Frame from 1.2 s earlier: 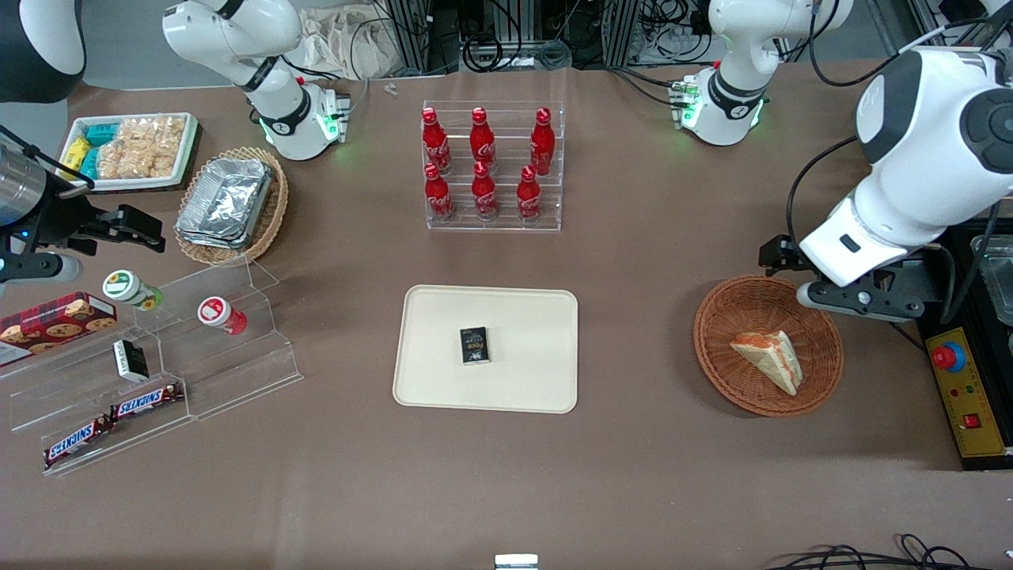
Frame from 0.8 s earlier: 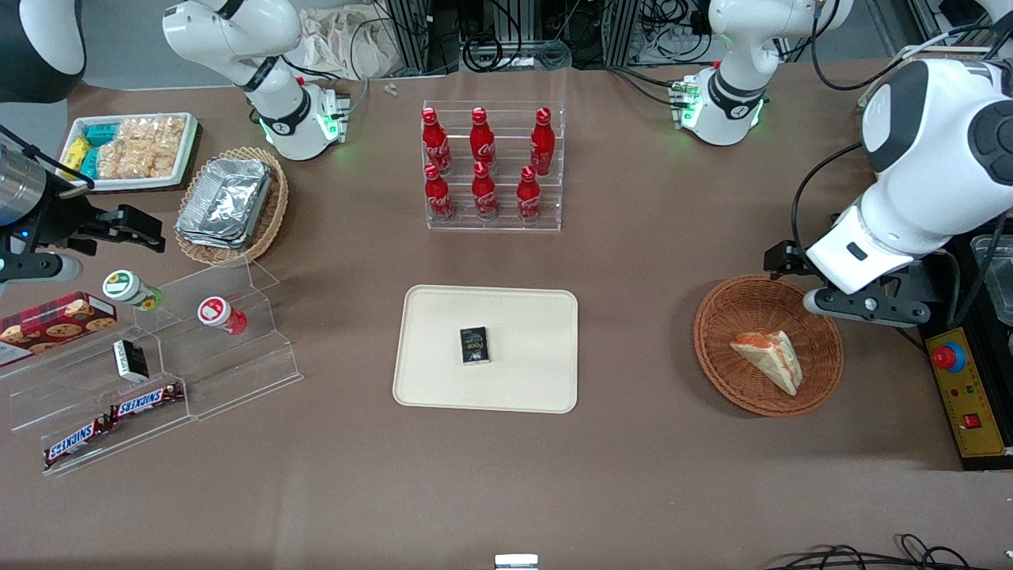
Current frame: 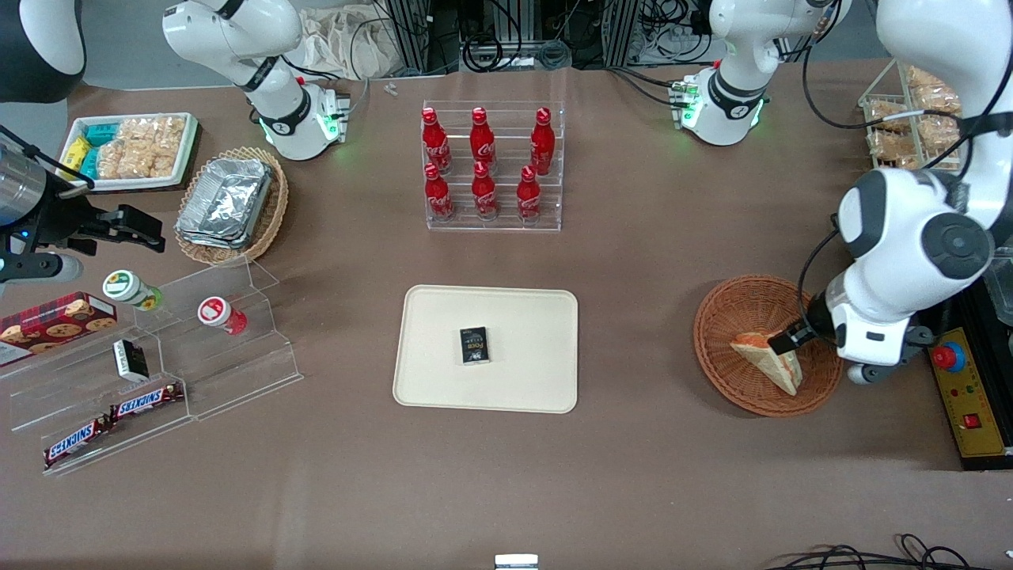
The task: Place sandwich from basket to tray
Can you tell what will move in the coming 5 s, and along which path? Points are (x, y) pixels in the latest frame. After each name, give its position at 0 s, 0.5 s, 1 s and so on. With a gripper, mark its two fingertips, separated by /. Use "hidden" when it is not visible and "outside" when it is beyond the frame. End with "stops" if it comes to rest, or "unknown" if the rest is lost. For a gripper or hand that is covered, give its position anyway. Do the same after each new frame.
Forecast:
triangular sandwich: (771, 358) (771, 358) (771, 358) (769, 361) (770, 364) (754, 359) (635, 350) (552, 358) stops
gripper: (781, 353)/(819, 325) (771, 363)/(799, 330) (766, 366)/(791, 332) (765, 379)/(783, 348) (771, 377)/(779, 362) (770, 368)/(779, 360) (624, 341)/(636, 339) (547, 354)/(557, 354) (543, 357)/(553, 357) (532, 361)/(571, 361) (575, 359)/(624, 351)

